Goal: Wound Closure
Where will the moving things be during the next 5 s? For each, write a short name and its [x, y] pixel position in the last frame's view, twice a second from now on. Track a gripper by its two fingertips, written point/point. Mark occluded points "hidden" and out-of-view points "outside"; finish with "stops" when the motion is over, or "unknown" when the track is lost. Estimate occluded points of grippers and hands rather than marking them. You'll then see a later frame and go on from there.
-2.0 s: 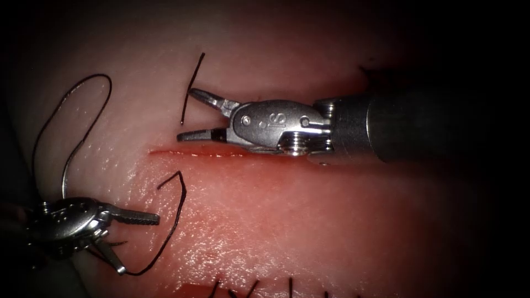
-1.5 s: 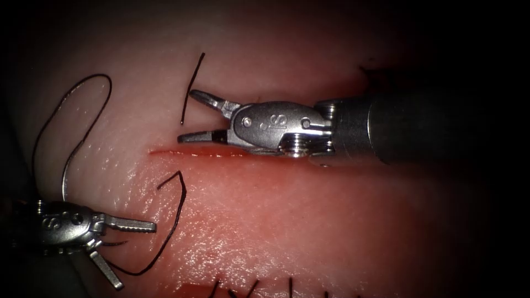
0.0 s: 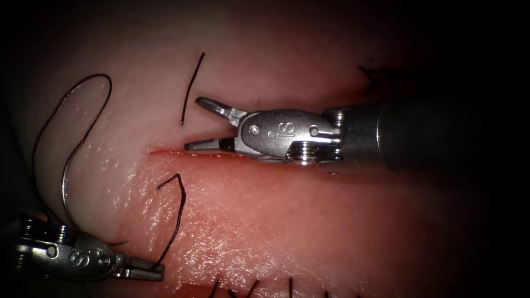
black suture thread: [112, 170] [114, 164] [116, 158] [118, 152] [119, 151] [121, 152] [125, 148] [129, 147] stops
left gripper: [163, 269]/[161, 278] [171, 252]/[169, 262] [179, 235]/[177, 246] [187, 219]/[185, 229] [189, 214]/[187, 224] [190, 215]/[187, 226] [176, 194]/[157, 263] [142, 168]/[123, 249] [122, 154]/[106, 231] [120, 168]/[111, 216] [110, 199]/[108, 209]
right gripper: [197, 100]/[185, 147] [190, 111]/[186, 158] [184, 121]/[186, 169] [177, 132]/[186, 180] [173, 155]/[175, 171] [177, 167]/[178, 178] [198, 152]/[200, 163] [209, 148]/[211, 159] [214, 148]/[216, 159] [214, 147]/[216, 158] [218, 145]/[219, 156]

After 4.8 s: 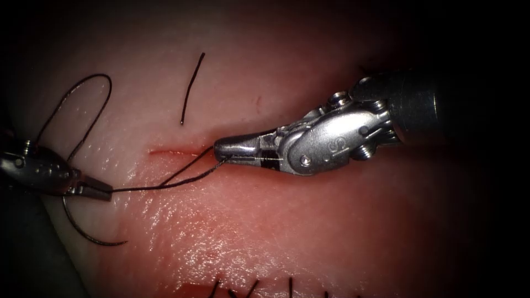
black suture thread: [130, 146] [135, 151] [139, 152] [143, 147] [145, 142] [145, 141] [148, 143] [156, 134] [158, 132] stops
left gripper: [112, 189]/[110, 198] [107, 216]/[106, 225] [105, 218]/[104, 229] [101, 182]/[101, 194] [77, 176]/[77, 187] [70, 178]/[70, 190] [83, 185]/[83, 196] [106, 135]/[106, 146] [113, 120]/[114, 131] [116, 118]/[117, 129] [118, 119]/[118, 129]
right gripper: [214, 147]/[216, 157] [222, 143]/[223, 154] [222, 148]/[223, 158] [219, 165]/[220, 176] [236, 140]/[242, 185] [270, 92]/[273, 145] [228, 85]/[230, 102] [184, 118]/[185, 127] [175, 126]/[175, 136] [172, 127]/[173, 137] [170, 128]/[171, 138]

